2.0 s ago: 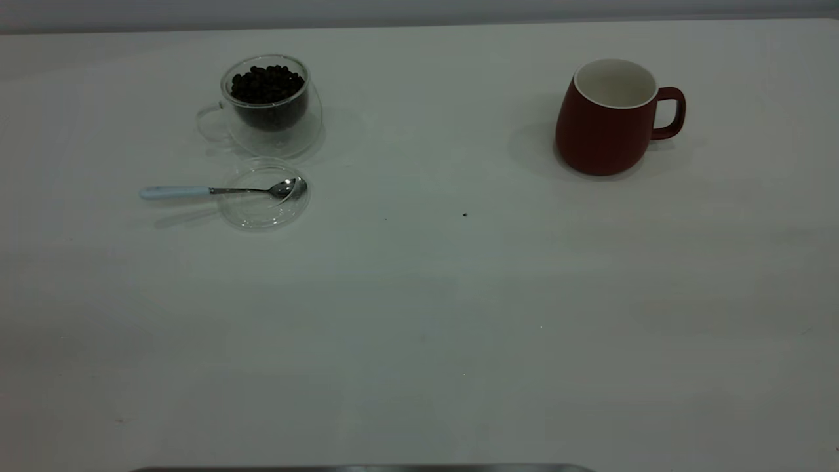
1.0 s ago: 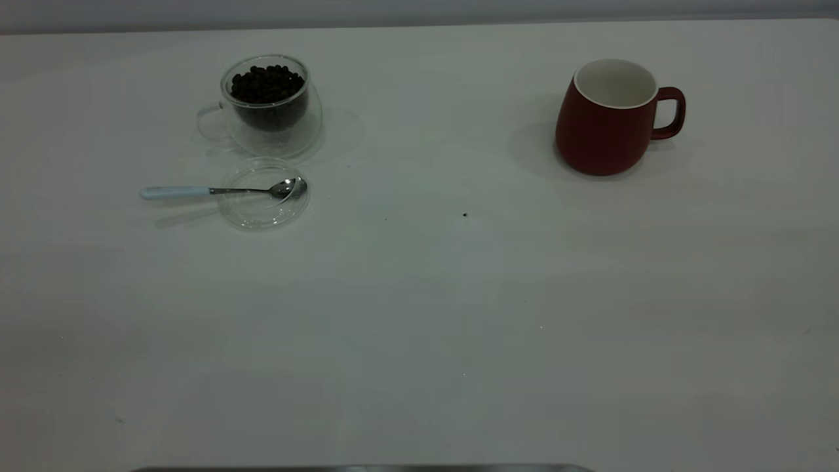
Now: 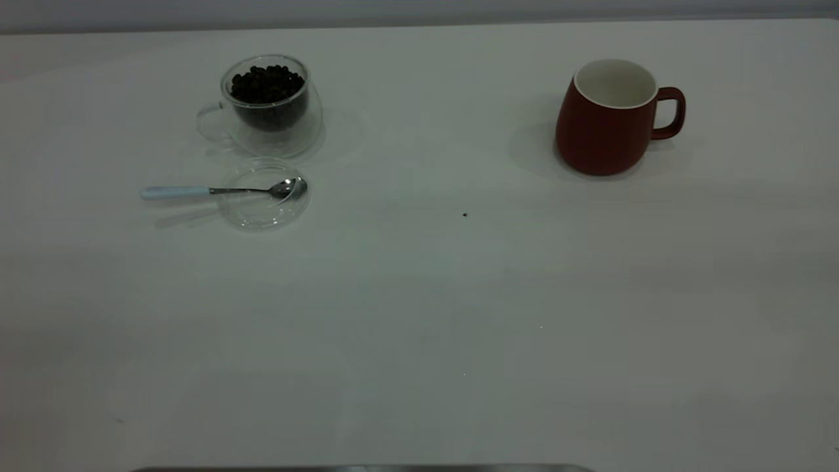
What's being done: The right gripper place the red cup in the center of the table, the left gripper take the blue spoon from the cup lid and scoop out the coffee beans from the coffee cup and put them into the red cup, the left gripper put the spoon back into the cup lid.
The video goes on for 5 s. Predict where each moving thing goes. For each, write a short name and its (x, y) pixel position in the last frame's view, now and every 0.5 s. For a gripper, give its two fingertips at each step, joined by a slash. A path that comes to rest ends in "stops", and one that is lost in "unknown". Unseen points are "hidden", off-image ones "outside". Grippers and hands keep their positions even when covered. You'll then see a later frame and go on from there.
red cup: (611, 117) (611, 117) (611, 117) (611, 117) (611, 117) (610, 117) (562, 129) (514, 141) (476, 148) (450, 150) (437, 151)
robot's right gripper: outside outside outside/(732, 19) (658, 51)/(700, 70) (683, 64)/(724, 82) (635, 91)/(674, 107) (605, 102)/(643, 115) (544, 118)/(582, 127) (468, 125)/(511, 135) (442, 122)/(486, 132) (532, 74)/(576, 81)

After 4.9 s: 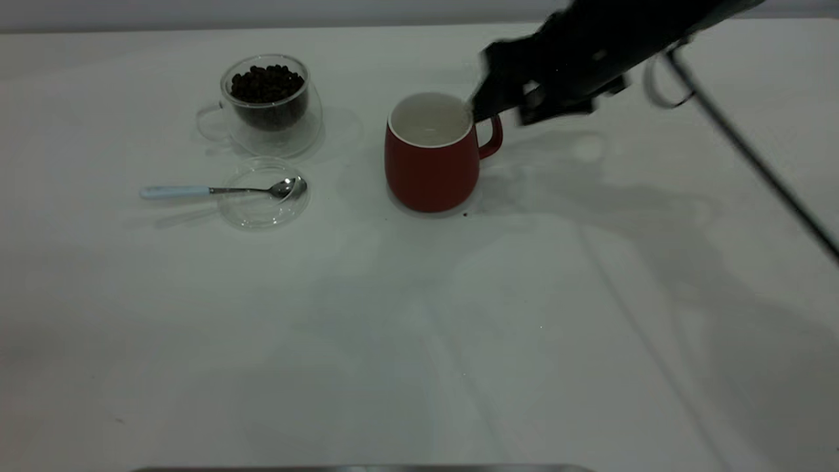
robot's right gripper: (489, 103)/(532, 110) outside outside outside outside outside stops

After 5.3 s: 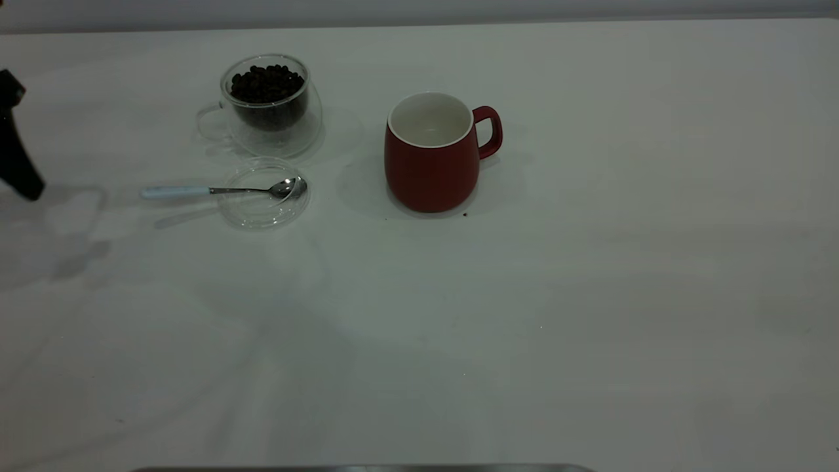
robot's left gripper: outside/(33, 191) (102, 167)/(129, 145) (107, 184)/(140, 161) (128, 203)/(159, 178) (138, 210)/(168, 185) (158, 208)/(187, 185) (164, 198)/(189, 175) (166, 197)/(189, 175) (172, 192)/(184, 180) (178, 189)/(188, 178) (175, 177)/(185, 166)

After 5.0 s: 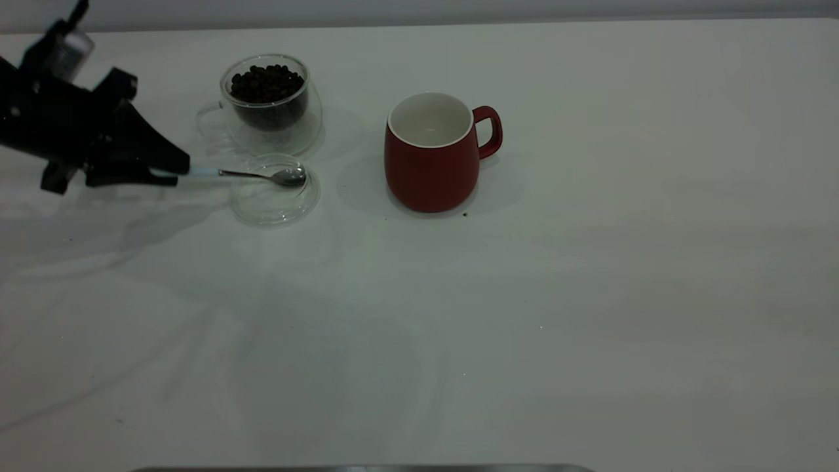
blue-handled spoon: (229, 174) (237, 170) (225, 144) (183, 89) (164, 62) (181, 73) (202, 85) (189, 81) (167, 73) (173, 70) (207, 70)
spoonful of coffee beans: (269, 89) (269, 89) (269, 89) (269, 89) (269, 89) (269, 89) (272, 89) (258, 82) (240, 72) (249, 68) (284, 70)
robot's left gripper: (174, 172)/(183, 161) (175, 157)/(181, 149) (172, 138)/(177, 131) (104, 94)/(107, 84) (76, 7)/outside (116, 63)/(120, 54) (142, 81)/(145, 72) (140, 74)/(143, 64) (123, 70)/(125, 60) (73, 60)/(73, 49) (74, 56)/(74, 45)

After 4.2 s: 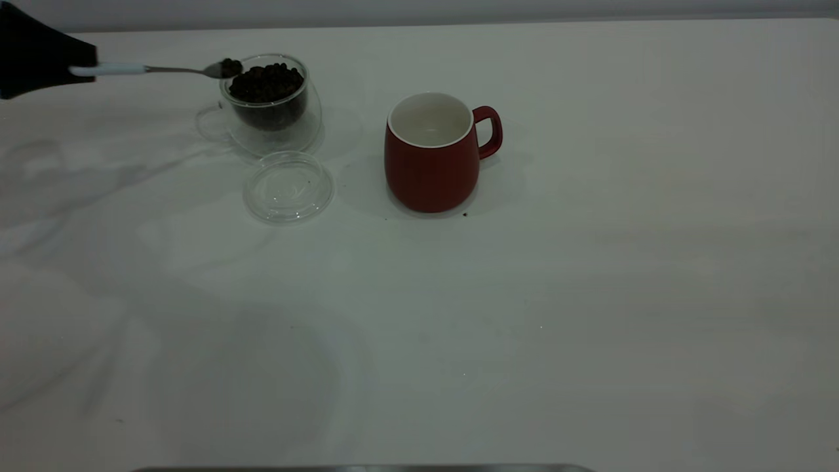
blue-handled spoon: (156, 69) (190, 70) (223, 70) (257, 71) (313, 84) (351, 94) (354, 95) (355, 96) (335, 72) (261, 43) (174, 129)
spoonful of coffee beans: (231, 67) (266, 69) (301, 70) (336, 72) (393, 89) (429, 103) (427, 108) (426, 111) hidden hidden hidden
robot's left gripper: (88, 64)/(89, 54) (74, 56)/(73, 45) (90, 56)/(89, 45) (187, 62)/(188, 51) (259, 74)/(261, 64) (283, 84)/(286, 75) (290, 87)/(293, 81) (292, 79)/(295, 75) (289, 77)/(292, 73) outside (104, 118)/(106, 110)

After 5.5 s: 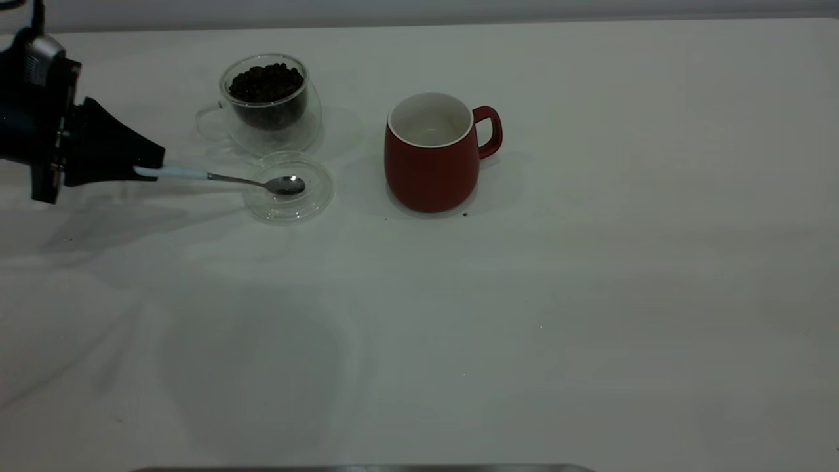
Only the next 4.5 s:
blue-handled spoon: (220, 178) (228, 166) (257, 178) (266, 185) stops
robot's left gripper: (153, 165)/(155, 157) (164, 159)/(166, 151) (202, 179)/(205, 171) (198, 190)/(206, 170) (126, 145)/(127, 100) outside outside outside outside outside

